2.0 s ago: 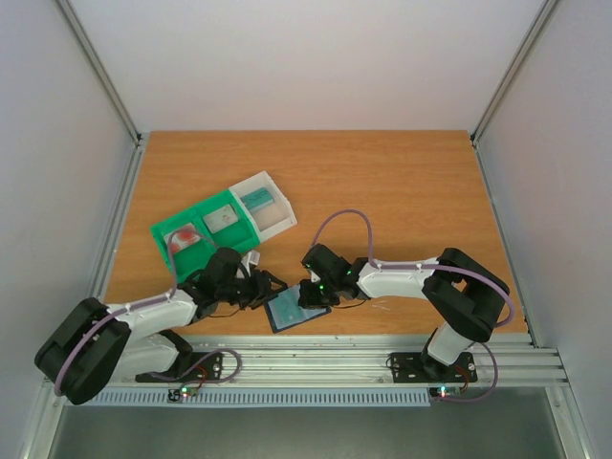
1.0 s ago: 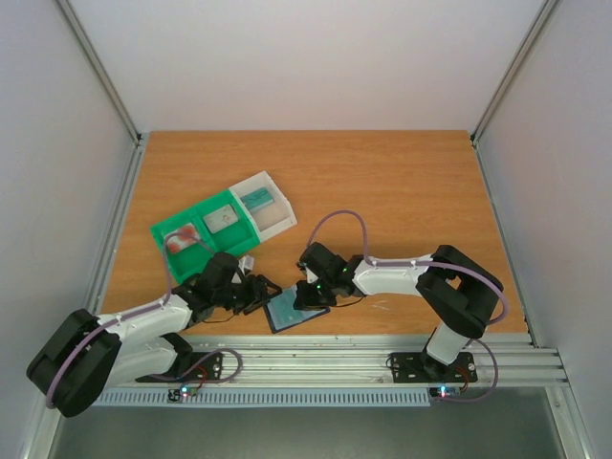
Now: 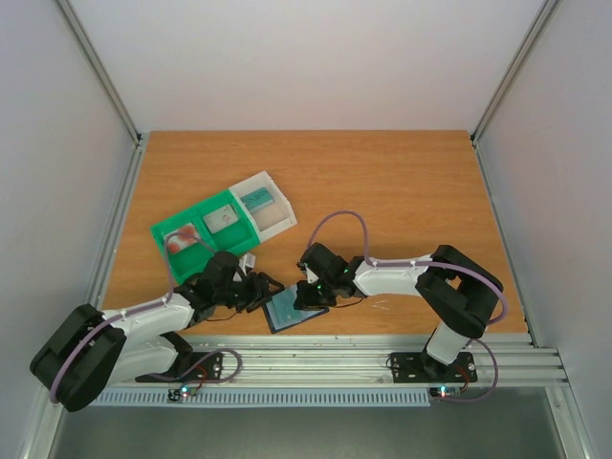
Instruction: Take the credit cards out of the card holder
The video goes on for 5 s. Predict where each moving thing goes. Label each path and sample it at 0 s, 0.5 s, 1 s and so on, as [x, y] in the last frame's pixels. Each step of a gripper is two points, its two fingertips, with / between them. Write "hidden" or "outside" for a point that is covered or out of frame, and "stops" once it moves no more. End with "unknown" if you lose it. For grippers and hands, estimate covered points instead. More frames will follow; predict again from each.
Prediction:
robot's left gripper: [272, 296]/[282, 288] [274, 295]/[284, 287] [277, 294]/[287, 286] [290, 288]/[299, 280] [275, 291]/[285, 284] [252, 305]/[264, 300] [260, 298]/[267, 295] [266, 288]/[277, 284] [283, 291]/[290, 287] [293, 293]/[298, 290] [295, 291]/[295, 291]
robot's right gripper: [295, 307]/[295, 307] [287, 308]/[289, 307] [291, 302]/[297, 299] [310, 291]/[317, 286] [309, 297]/[317, 291] [313, 303]/[319, 299] [320, 306]/[323, 303] [321, 301]/[324, 298] [316, 304]/[318, 303] stops

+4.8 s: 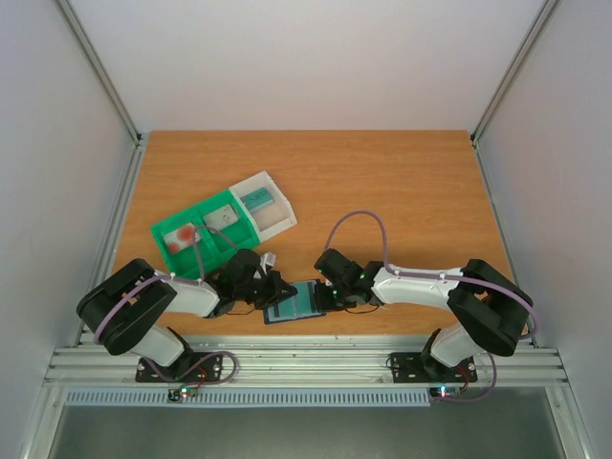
teal VIP credit card: [305, 299] [303, 299] [299, 299] [300, 299] [300, 299] [300, 299] [295, 297] [290, 295] [286, 291] [288, 285] [289, 278]
robot's left gripper: [295, 291]/[295, 291] [295, 289]/[295, 289] [290, 290]/[290, 290] [289, 293]/[289, 293] [291, 292]/[292, 291] [290, 293]/[296, 290] [293, 291]/[293, 291] [284, 287]/[284, 287] [277, 283]/[277, 283] [278, 276]/[278, 276] [276, 272]/[276, 272]
robot's right gripper: [317, 304]/[317, 304] [317, 304]/[317, 304] [317, 304]/[317, 304] [312, 302]/[314, 301] [312, 303]/[313, 302] [312, 303]/[313, 302] [312, 303]/[313, 302] [313, 302]/[315, 301] [313, 288]/[315, 286] [306, 274]/[312, 267] [303, 296]/[305, 280]

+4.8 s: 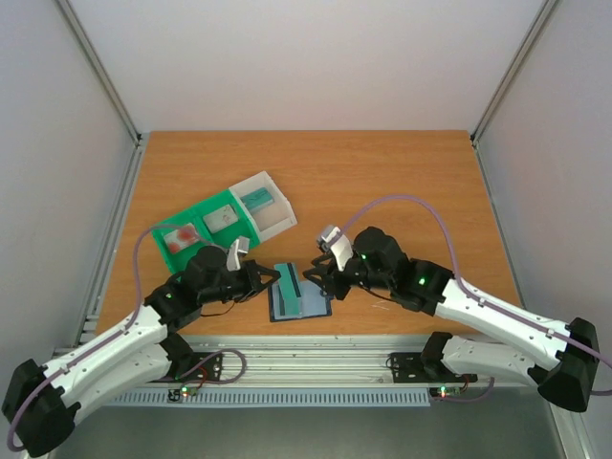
teal VIP credit card: [289, 281] [291, 272] [293, 263] [309, 277] [316, 283] [315, 285] [312, 286] [349, 276] [346, 273] stops
robot's left gripper: [278, 274]/[278, 274] [277, 269]/[277, 269] [282, 258]/[282, 258] [303, 277]/[303, 277] [308, 281]/[308, 281] [308, 281]/[308, 281] [302, 281]/[307, 290] [283, 260]/[302, 278] [310, 267]/[315, 274] [324, 268]/[323, 269] [322, 268]/[322, 268]
robot's right gripper: [305, 276]/[310, 263] [298, 303]/[299, 281] [302, 255]/[321, 245] [322, 256]/[344, 258] [321, 265]/[340, 271] [315, 271]/[332, 276] [322, 276]/[322, 276] [354, 269]/[354, 269] stops

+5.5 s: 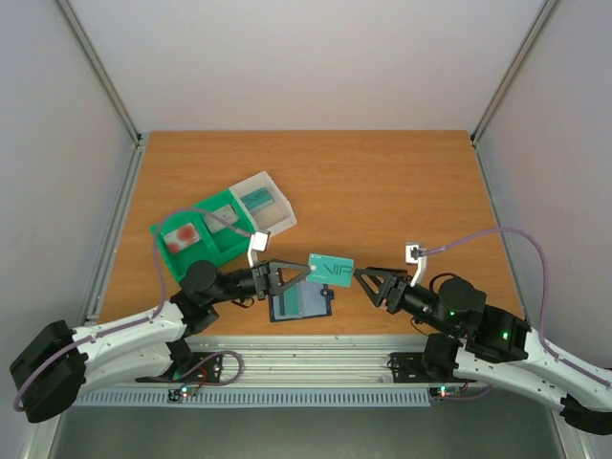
teal VIP credit card: [330, 270] [299, 240] [267, 211] [255, 199] stops
robot's left gripper: [308, 268]/[308, 268] [285, 238]/[285, 238] [249, 207]/[249, 207] [247, 194]/[247, 194] [246, 191]/[246, 191] [248, 191]/[248, 191] [248, 189]/[248, 189] [242, 192]/[248, 188] [230, 190]/[257, 178] [238, 228]/[265, 221] [253, 270]/[268, 266]
robot's right gripper: [353, 277]/[367, 266] [345, 286]/[374, 268] [338, 291]/[369, 272] [338, 292]/[369, 271] [338, 292]/[369, 272] [338, 291]/[369, 271] [339, 291]/[370, 271] [341, 292]/[372, 272] [339, 293]/[371, 273] [323, 298]/[347, 280] [305, 297]/[312, 292]

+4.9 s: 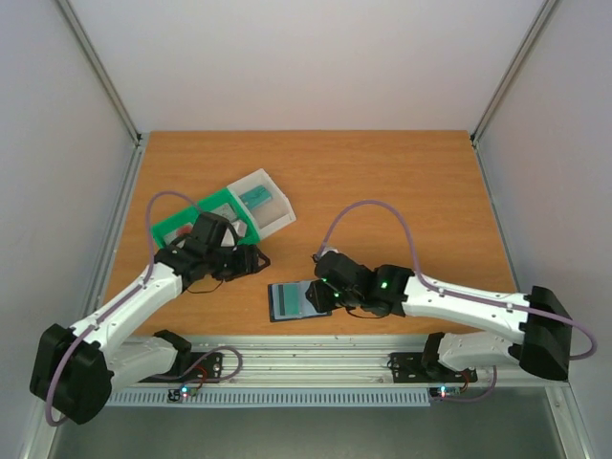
robot's left gripper: [251, 267]/[267, 262] [269, 287]/[278, 285] [275, 296]/[279, 294] [276, 298]/[276, 298] [277, 296]/[277, 296] [278, 296]/[278, 295] [281, 293]/[281, 293] stops
robot's right gripper: [308, 297]/[315, 291] [302, 296]/[307, 293] [299, 301]/[303, 298] [298, 298]/[301, 296] [297, 297]/[297, 297] [302, 295]/[302, 295] [306, 294]/[306, 294] [308, 295]/[308, 295] stops

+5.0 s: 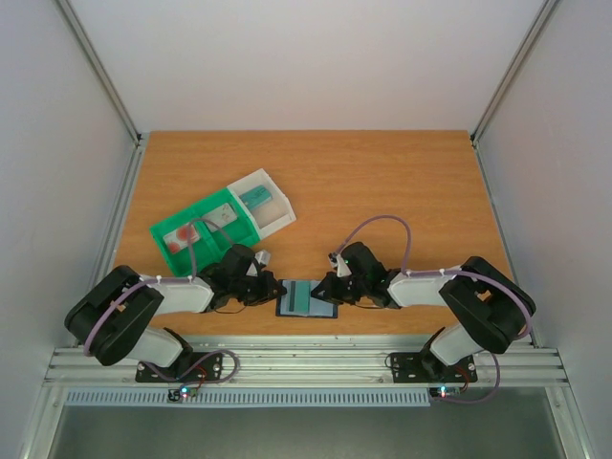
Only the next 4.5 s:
teal credit card with black stripe: [299, 296] [299, 296] [299, 296] [299, 296] [299, 296] [302, 296] [314, 294] [325, 284] [319, 277] [307, 273]
robot's left gripper: [283, 291]/[284, 291] [283, 291]/[284, 291] [283, 291]/[284, 291] [283, 291]/[284, 291] [283, 291]/[284, 291] [283, 291]/[284, 291] [283, 291]/[284, 291] [279, 289]/[287, 286] [283, 269]/[293, 261] [287, 267]/[290, 254]
robot's right gripper: [312, 294]/[312, 294] [309, 296]/[310, 295] [310, 295]/[310, 295] [310, 295]/[312, 295] [306, 297]/[306, 297] [311, 295]/[311, 295] [319, 291]/[319, 291] [329, 281]/[329, 281] [324, 276]/[324, 276] [311, 274]/[311, 274]

